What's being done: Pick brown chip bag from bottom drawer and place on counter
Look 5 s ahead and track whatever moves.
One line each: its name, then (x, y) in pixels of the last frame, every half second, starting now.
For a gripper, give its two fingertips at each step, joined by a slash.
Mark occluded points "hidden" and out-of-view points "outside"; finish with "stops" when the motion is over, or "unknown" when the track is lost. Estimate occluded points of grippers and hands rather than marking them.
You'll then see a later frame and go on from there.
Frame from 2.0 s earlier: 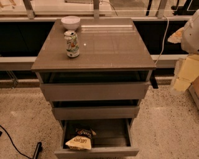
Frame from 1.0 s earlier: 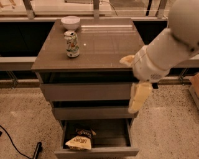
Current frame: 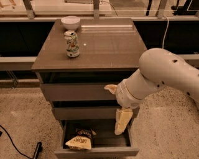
robot gripper: (104, 88)/(117, 134) (101, 105)/(111, 149) (98, 112)/(103, 153) (97, 112)/(98, 151) (98, 111)/(97, 149) (96, 112)/(95, 149) (91, 116)/(93, 150) (90, 120)/(93, 151) (87, 125)/(92, 155) (85, 130)/(89, 156) (83, 134)/(86, 150)

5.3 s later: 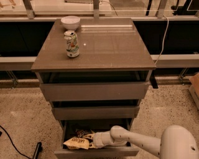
brown chip bag: (80, 139) (82, 137) (84, 134) (88, 128) (90, 127) (92, 127) (97, 122) (105, 114) (111, 103) (117, 85) (123, 68)
robot gripper: (83, 137)/(84, 146) (85, 135)/(86, 141) (87, 130)/(88, 135) (92, 123)/(94, 129) (95, 120)/(97, 126) (97, 119)/(99, 124) (104, 112)/(106, 117) (113, 102)/(117, 107) (118, 89)/(123, 94) (124, 70)/(129, 76) (130, 50)/(134, 57)

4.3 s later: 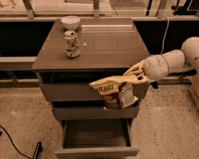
brown chip bag: (115, 91) (121, 74) (121, 58) (119, 43) (117, 28) (110, 32) (109, 37) (109, 43) (109, 45) (112, 45) (119, 42)
robot gripper: (123, 76)/(127, 82) (128, 57)/(133, 63) (130, 39)/(133, 47) (129, 23)/(131, 31) (127, 6)/(129, 15) (120, 13)/(121, 22) (120, 23)/(122, 31) (120, 34)/(123, 41) (119, 39)/(123, 46) (121, 42)/(123, 49) (127, 42)/(128, 49)

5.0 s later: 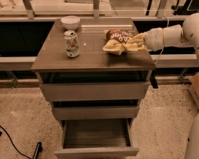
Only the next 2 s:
brown chip bag: (119, 42) (119, 40) (119, 39) stops
robot gripper: (127, 42)/(128, 49) (126, 40)/(128, 47) (126, 39)/(128, 46) (127, 26)/(128, 54) (131, 13)/(134, 57)

